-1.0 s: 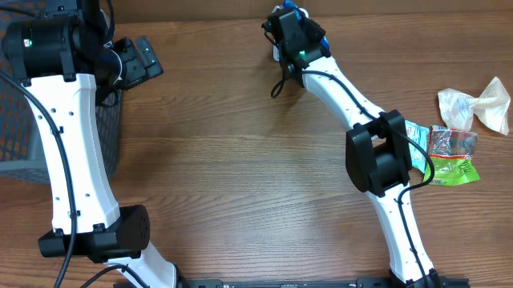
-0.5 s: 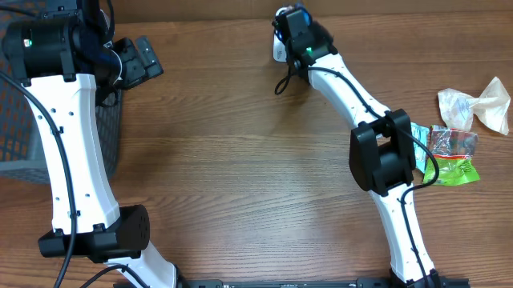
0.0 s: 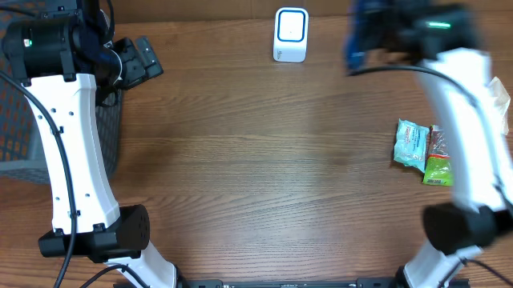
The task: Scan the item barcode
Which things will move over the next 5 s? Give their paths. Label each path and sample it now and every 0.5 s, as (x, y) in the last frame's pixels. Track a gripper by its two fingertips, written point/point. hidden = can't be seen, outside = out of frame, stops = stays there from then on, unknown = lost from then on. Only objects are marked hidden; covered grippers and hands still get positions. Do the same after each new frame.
blue Oreo pack: (358, 38) (463, 106) (447, 116) (431, 127) (425, 131) stops
teal snack packet: (411, 145) (411, 145) (407, 144) (402, 144) stops
robot's right gripper: (378, 27)/(380, 27) (479, 95)/(482, 96) (455, 131)/(462, 133) (443, 103)/(472, 113) (465, 85)/outside (462, 144)/outside (462, 142)/outside (405, 147)/(465, 125) (358, 166)/(402, 145) (360, 170)/(403, 155) (360, 171)/(402, 158)

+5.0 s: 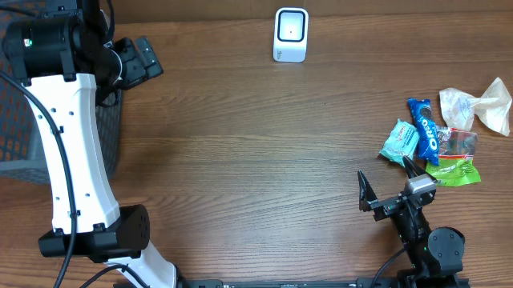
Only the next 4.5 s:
robot's left gripper: (112, 92)/(155, 69) (111, 92)/(155, 69) (93, 86)/(140, 62) (82, 108)/(138, 95) (118, 155)/(167, 149) (137, 165)/(182, 162) (147, 170)/(189, 168) stops

